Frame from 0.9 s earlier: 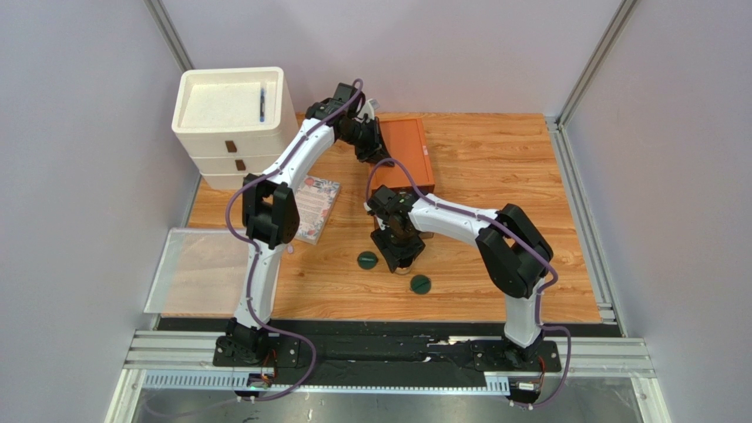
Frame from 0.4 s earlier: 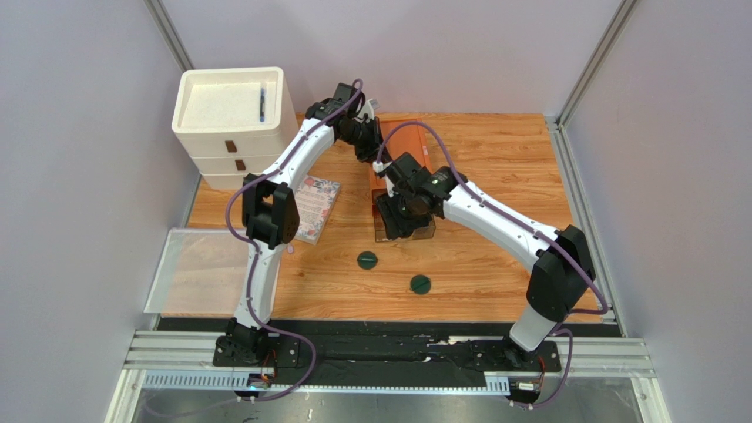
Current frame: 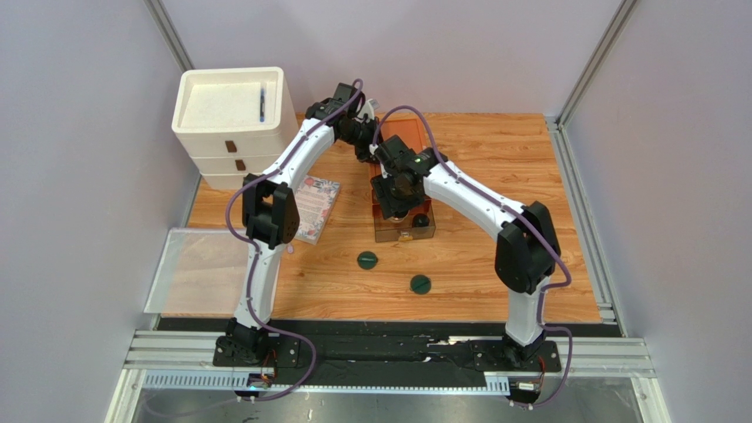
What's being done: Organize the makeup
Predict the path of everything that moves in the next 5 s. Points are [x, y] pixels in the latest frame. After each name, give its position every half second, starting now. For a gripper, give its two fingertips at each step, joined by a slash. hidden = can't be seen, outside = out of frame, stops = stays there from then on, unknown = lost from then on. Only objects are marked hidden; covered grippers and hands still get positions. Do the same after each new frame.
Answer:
dark green round compact: [419, 283] [419, 283] [419, 283] [419, 283] [421, 285] [413, 250] [402, 224] hidden hidden hidden hidden
robot's right gripper: [389, 216]/[406, 209] [387, 219]/[410, 210] [404, 243]/[426, 234] [411, 285]/[427, 277] [419, 282]/[422, 280] [418, 255]/[418, 255] [399, 207]/[400, 207] [391, 216]/[412, 207] [362, 267]/[377, 252] [361, 270]/[375, 256] [367, 260]/[369, 258]

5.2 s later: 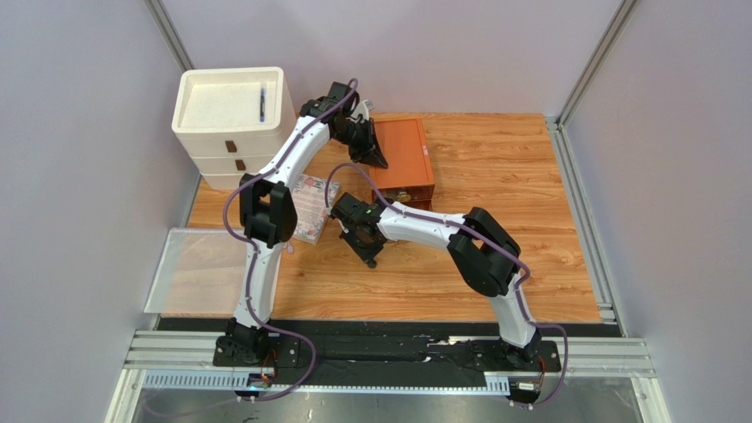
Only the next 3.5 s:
dark green round compact: [370, 261] hidden hidden hidden [415, 222] [418, 219] hidden hidden
translucent drawer with gold knob: [404, 222] [404, 222] [404, 222] [404, 222] [404, 222] [403, 214] [401, 202] [401, 197]
robot's right gripper: [368, 260]/[368, 260] [379, 222]/[379, 221] [386, 222]/[404, 212] [409, 218]/[409, 218] [418, 230]/[418, 230] [415, 240]/[415, 241] [410, 213]/[410, 213] [424, 211]/[424, 211]

